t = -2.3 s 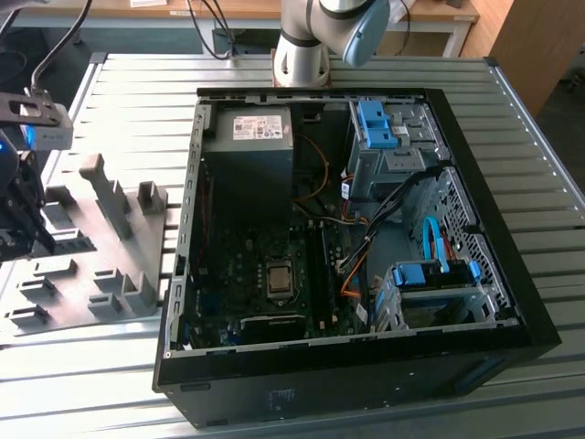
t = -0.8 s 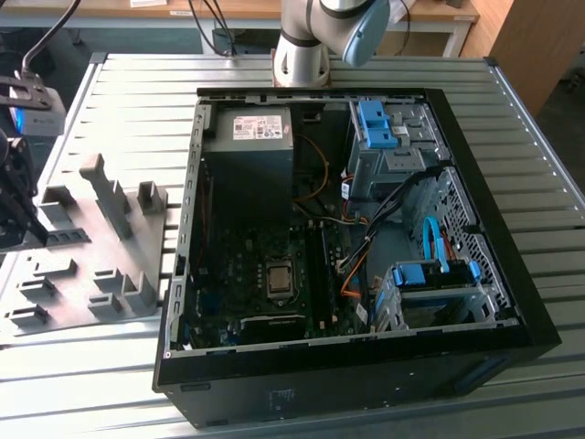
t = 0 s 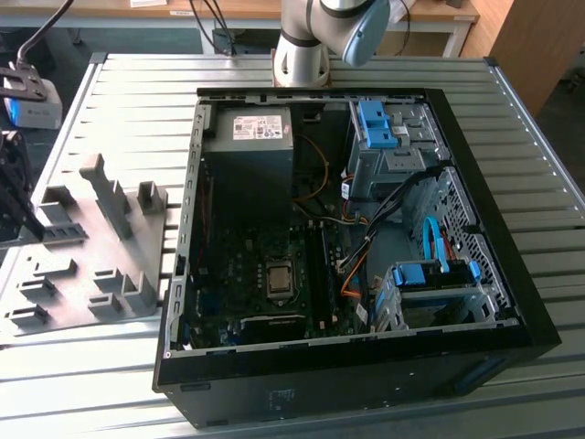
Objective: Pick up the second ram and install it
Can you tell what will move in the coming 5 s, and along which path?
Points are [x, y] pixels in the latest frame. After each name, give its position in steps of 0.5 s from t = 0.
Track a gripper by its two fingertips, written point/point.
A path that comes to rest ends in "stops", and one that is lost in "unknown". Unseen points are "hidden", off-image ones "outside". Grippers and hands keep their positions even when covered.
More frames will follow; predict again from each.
blue RAM stick: [36, 235] [33, 231] [30, 227] [27, 224] [24, 220] [20, 216] [16, 210] [11, 203] [6, 197] [0, 187] [0, 172]
robot gripper: [39, 239]/[41, 234] [36, 235]/[38, 230] [33, 231]/[35, 227] [30, 228]/[32, 223] [28, 224]/[29, 220] [24, 219]/[26, 215] [19, 214]/[21, 210] [14, 208]/[16, 203] [9, 201]/[11, 197] [1, 190]/[3, 186] outside

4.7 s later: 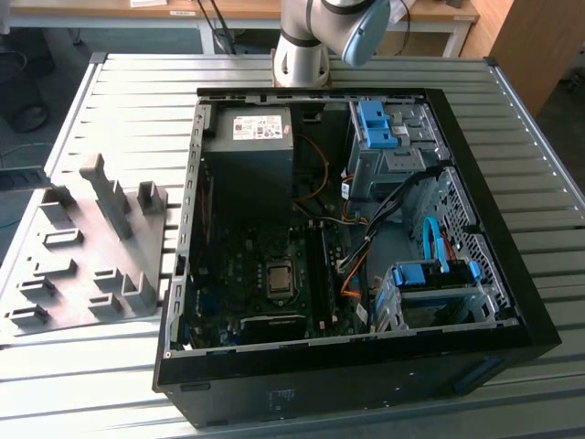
blue RAM stick: [0, 180] [0, 166] [0, 150] [0, 134] [0, 130] [0, 127] [0, 126] [7, 126] [26, 127] [44, 128] [62, 129]

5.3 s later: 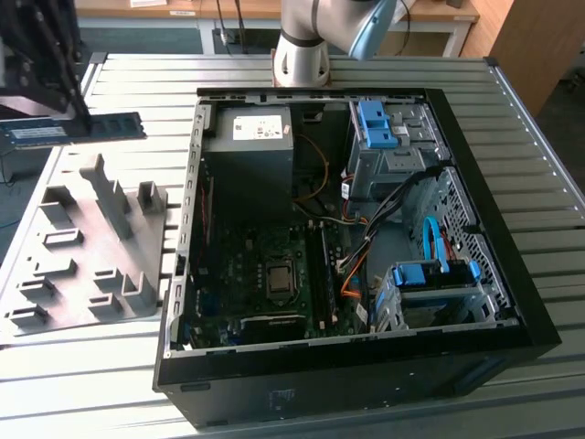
blue RAM stick: [73, 129] [92, 129] [110, 129] [129, 129] [144, 129] [157, 129] [170, 129] [182, 129] [196, 129] [211, 129] [227, 129]
robot gripper: [78, 134]/[80, 128] [96, 134]/[99, 128] [115, 134]/[117, 128] [133, 134]/[135, 128] [148, 134]/[150, 128] [161, 134]/[163, 128] [174, 134]/[175, 127] [187, 134]/[188, 127] [201, 134]/[202, 127] [217, 134]/[217, 127] [232, 134]/[232, 127]

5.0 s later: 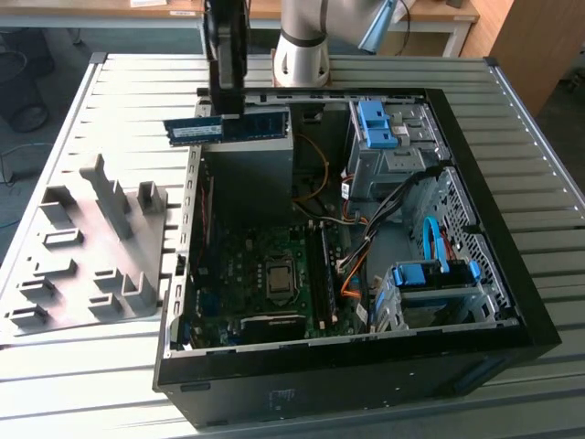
blue RAM stick: [227, 129] [238, 129] [252, 129] [263, 128] [273, 128] [283, 128] [293, 128] [303, 128] [314, 129] [324, 129] [334, 129]
robot gripper: [232, 134]/[232, 127] [244, 134]/[244, 127] [259, 134]/[259, 127] [271, 134]/[271, 127] [281, 134]/[280, 127] [291, 134]/[290, 127] [301, 134]/[300, 127] [311, 134]/[310, 127] [321, 134]/[320, 127] [331, 134]/[329, 127] [341, 134]/[340, 127]

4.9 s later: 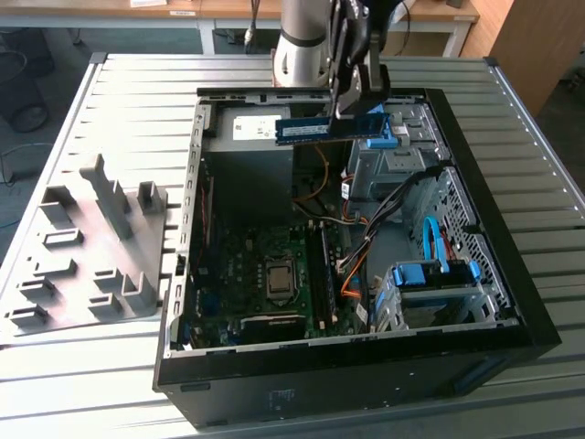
blue RAM stick: [332, 129] [342, 129] [353, 129] [363, 130] [375, 132] [376, 138] [370, 145] [364, 149] [359, 152] [353, 155] [348, 159]
robot gripper: [339, 134]/[337, 127] [350, 134]/[348, 127] [360, 134]/[359, 127] [370, 134]/[368, 128] [383, 137]/[381, 131] [384, 143]/[383, 136] [378, 150]/[376, 144] [371, 153]/[370, 147] [365, 156]/[364, 150] [359, 159]/[358, 153] [354, 163]/[352, 157]

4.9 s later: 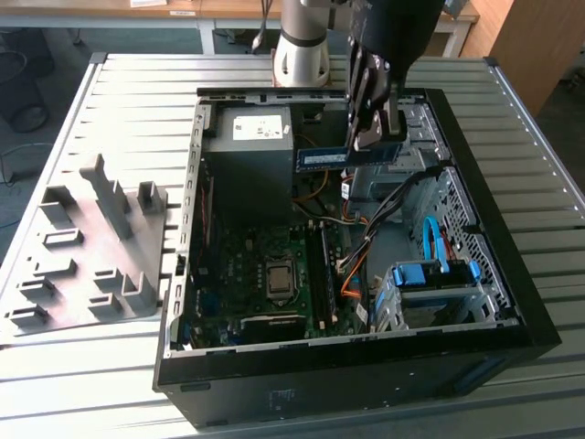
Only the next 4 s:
blue RAM stick: [348, 157] [346, 164] [346, 165] [345, 168] [344, 171] [343, 174] [342, 178] [341, 181] [340, 184]
robot gripper: [355, 162]/[353, 155] [352, 169]/[351, 163] [351, 171]/[350, 164] [349, 173]/[349, 167] [348, 177]/[348, 170] [347, 180]/[347, 173] [346, 183]/[346, 177] [346, 186]/[346, 180] [346, 189]/[346, 183]

